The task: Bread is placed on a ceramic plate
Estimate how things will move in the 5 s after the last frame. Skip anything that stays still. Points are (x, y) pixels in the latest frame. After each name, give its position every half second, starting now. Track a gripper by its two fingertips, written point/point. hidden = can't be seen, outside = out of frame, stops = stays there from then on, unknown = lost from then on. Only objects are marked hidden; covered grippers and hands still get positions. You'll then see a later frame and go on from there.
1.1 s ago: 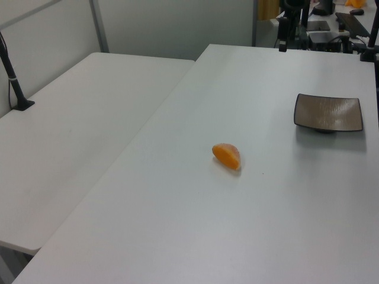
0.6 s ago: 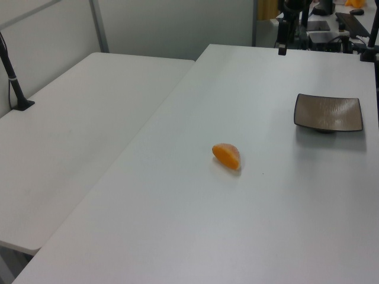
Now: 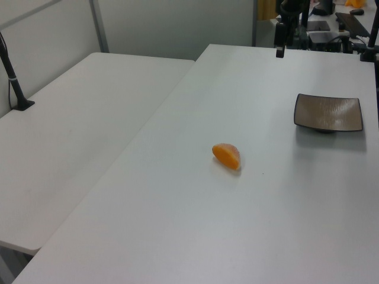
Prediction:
orange bread piece: (227, 156) (227, 156) (227, 156) (227, 156) (227, 156) (227, 156) (225, 153) (233, 135) (272, 97) (308, 73) (326, 86)
gripper: (288, 46)/(280, 58) (263, 64)/(247, 72) (245, 102)/(226, 110) (238, 131)/(220, 141) (240, 143)/(222, 156) (235, 153)/(222, 164) (230, 156)/(222, 162) (235, 135)/(228, 141) (276, 97)/(272, 103) (312, 71)/(310, 77) (327, 87)/(326, 93)

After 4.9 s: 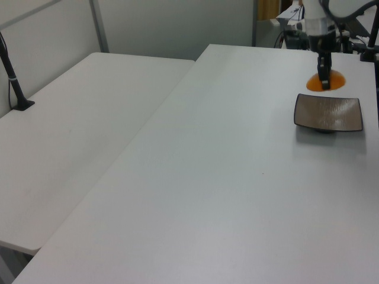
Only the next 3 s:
orange bread piece: (326, 81) (322, 114) (330, 113) stops
gripper: (327, 84)/(326, 89) (323, 100)/(320, 110) (320, 94)/(316, 107) (302, 72)/(294, 82) (291, 51)/(282, 59) (286, 54)/(279, 68) (286, 55)/(279, 69)

